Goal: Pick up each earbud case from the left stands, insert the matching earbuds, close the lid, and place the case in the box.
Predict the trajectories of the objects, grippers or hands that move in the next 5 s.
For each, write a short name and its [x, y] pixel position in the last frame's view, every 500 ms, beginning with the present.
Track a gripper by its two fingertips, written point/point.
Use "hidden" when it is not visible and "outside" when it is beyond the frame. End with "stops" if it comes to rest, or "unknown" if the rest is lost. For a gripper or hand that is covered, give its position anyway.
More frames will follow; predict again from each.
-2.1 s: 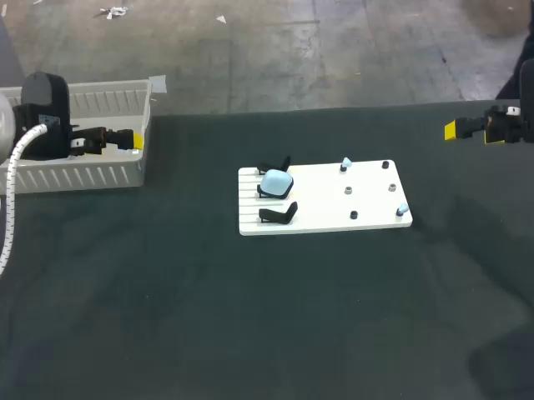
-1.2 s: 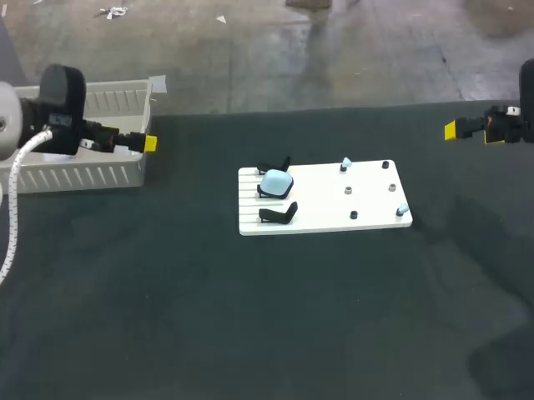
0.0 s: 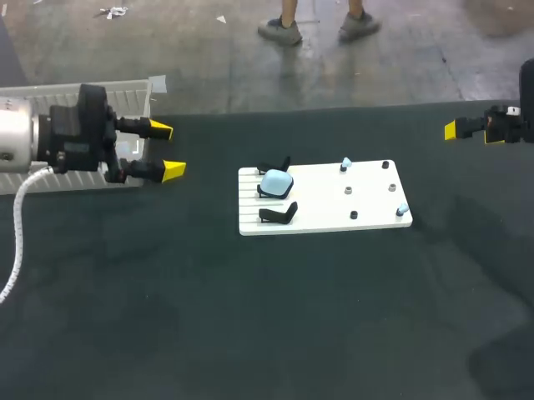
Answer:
robot's left gripper: [171, 134]/[182, 167] [175, 139]/[186, 174] [213, 153]/[217, 190] [239, 161]/[241, 195] [240, 160]/[242, 195] [244, 161]/[247, 193] [258, 165]/[262, 197] [268, 172]/[271, 197] [274, 179]/[276, 197] [277, 180]/[278, 195] [277, 182]/[278, 193]

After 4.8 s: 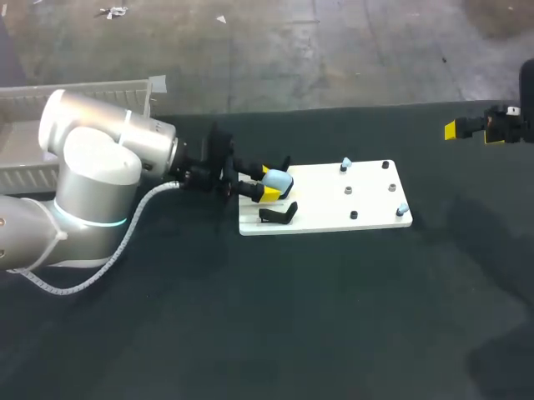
light blue earbud case: [276, 182] [277, 182] [275, 175] [279, 154] [308, 142] [317, 140] [320, 140] [305, 134] [293, 135] stops
robot's left gripper: [277, 181]/[279, 194] [278, 184]/[278, 192] [277, 177]/[277, 185] [281, 156]/[282, 165] [310, 141]/[311, 151] [321, 143]/[322, 152] [323, 145]/[323, 154] [308, 137]/[308, 146] [297, 139]/[299, 148] stops
robot's right gripper: [448, 135]/[486, 138] [448, 135]/[486, 138] [448, 135]/[486, 138] [419, 145]/[456, 142] [360, 151]/[394, 144] [337, 153]/[369, 145] [336, 144]/[366, 138] [361, 145]/[395, 138] [393, 169]/[435, 163] [396, 179]/[443, 168] [393, 204]/[440, 189]

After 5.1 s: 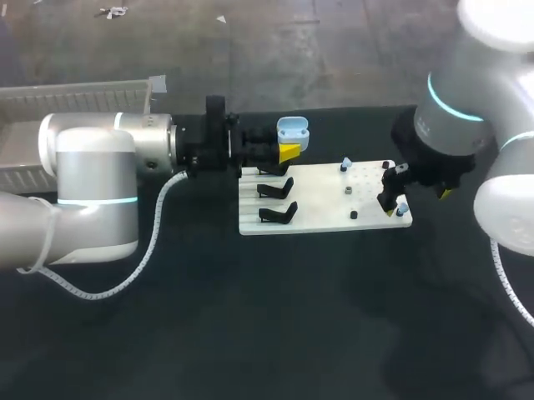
light blue earbud: [403, 208] [403, 208] [403, 208] [403, 208] [403, 208] [403, 208] [403, 208] [404, 208] [398, 192] [389, 172] [380, 152]
robot's right gripper: [392, 210]/[438, 194] [389, 219]/[427, 201] [394, 219]/[418, 209] [396, 216]/[417, 209] [398, 215]/[414, 209] [400, 217]/[412, 212] [399, 213]/[412, 209] [403, 213]/[411, 210] [399, 186]/[408, 182] [389, 159]/[398, 155] [379, 155]/[389, 154]

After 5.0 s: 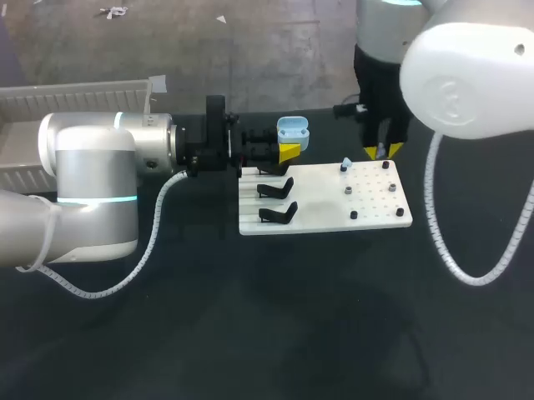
light blue earbud: [380, 152] [363, 141] [345, 129] [328, 120] [314, 123] [300, 125] [298, 126] [297, 127] stops
robot's right gripper: [379, 155]/[389, 154] [370, 153]/[381, 155] [348, 135]/[357, 140] [326, 121]/[335, 124] [312, 119]/[321, 122] [302, 125]/[311, 127] [296, 127]/[306, 128] stops

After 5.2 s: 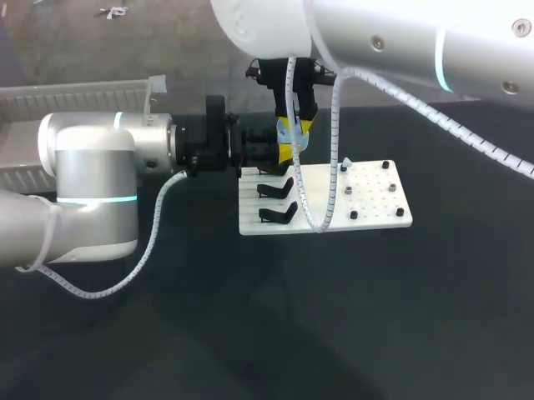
robot's right gripper: [297, 131]/[305, 132] [298, 131]/[307, 133] [285, 119]/[315, 124] [295, 115]/[350, 125] [319, 118]/[376, 134] [335, 121]/[392, 134] [344, 133]/[398, 141] [338, 145]/[383, 153] [345, 154]/[370, 160] [341, 162]/[363, 168] [339, 165]/[359, 171]

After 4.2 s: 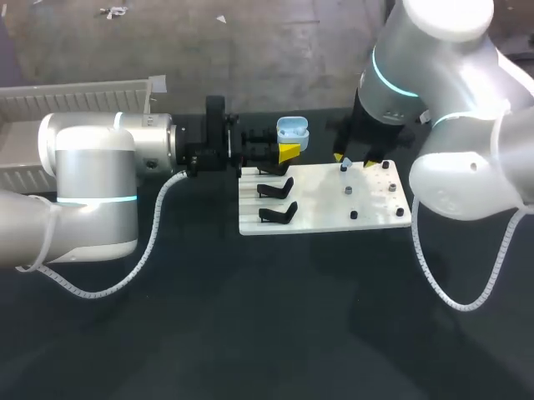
light blue earbud: [346, 163] [346, 163] [346, 163] [346, 163] [346, 163] [346, 163] [346, 163] [349, 160] [358, 155] [365, 142] [345, 123]
robot's right gripper: [343, 159]/[365, 164] [339, 163]/[361, 169] [340, 165]/[360, 171] [340, 164]/[357, 170] [340, 165]/[354, 169] [340, 166]/[352, 170] [342, 166]/[350, 169] [343, 161]/[351, 164] [351, 159]/[360, 162] [360, 145]/[369, 147] [340, 126]/[350, 127]

